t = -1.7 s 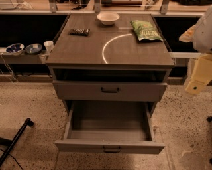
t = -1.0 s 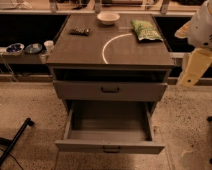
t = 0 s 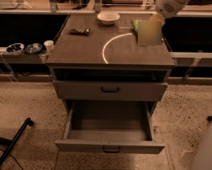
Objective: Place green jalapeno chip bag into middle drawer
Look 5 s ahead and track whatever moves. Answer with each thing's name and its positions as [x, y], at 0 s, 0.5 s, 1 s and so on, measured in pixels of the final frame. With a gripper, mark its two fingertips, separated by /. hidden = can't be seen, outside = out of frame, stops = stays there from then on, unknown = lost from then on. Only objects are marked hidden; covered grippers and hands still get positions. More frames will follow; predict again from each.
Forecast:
green jalapeno chip bag: [146, 31] [146, 31] [146, 31] [146, 31] [146, 31] [145, 32] [145, 33] [146, 34] [148, 35] [153, 41] [155, 54]
robot gripper with yellow fingers: [143, 41]/[151, 11] [133, 34]/[146, 11] [127, 35]/[143, 14] [124, 40]/[142, 20] [125, 45]/[143, 25] [126, 45]/[143, 26] [131, 42]/[141, 31] [135, 40]/[138, 36] [140, 38]/[142, 34] [150, 36]/[149, 32] [154, 38]/[152, 34]

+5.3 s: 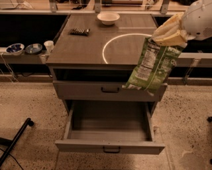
green jalapeno chip bag: [154, 65] [154, 66] [150, 90] [145, 112] [138, 113] [131, 113] [126, 114] [125, 116] [120, 116] [117, 119] [116, 120]
robot gripper with yellow fingers: [154, 41]/[152, 38] [154, 51]/[152, 47] [150, 77]/[147, 74] [144, 100]/[142, 96] [137, 103]/[135, 100] [130, 107]/[128, 104] [125, 109]/[124, 106] [124, 110]/[123, 107] [120, 111]/[119, 108] [117, 111]/[116, 108] [115, 111]/[115, 108]

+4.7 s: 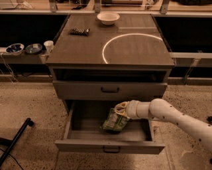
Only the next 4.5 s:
green jalapeno chip bag: [116, 120] [115, 120] [115, 120] [114, 121] [113, 123] [112, 125] [111, 125] [111, 127] [110, 133] [110, 136]
robot gripper with yellow fingers: [115, 111]/[115, 108] [115, 111]/[114, 108] [114, 111]/[114, 108] [114, 114]/[114, 107] [113, 120]/[115, 104] [113, 126]/[116, 102] [113, 125]/[116, 100] [116, 124]/[121, 100] [130, 133]/[135, 100] [139, 140]/[144, 99]

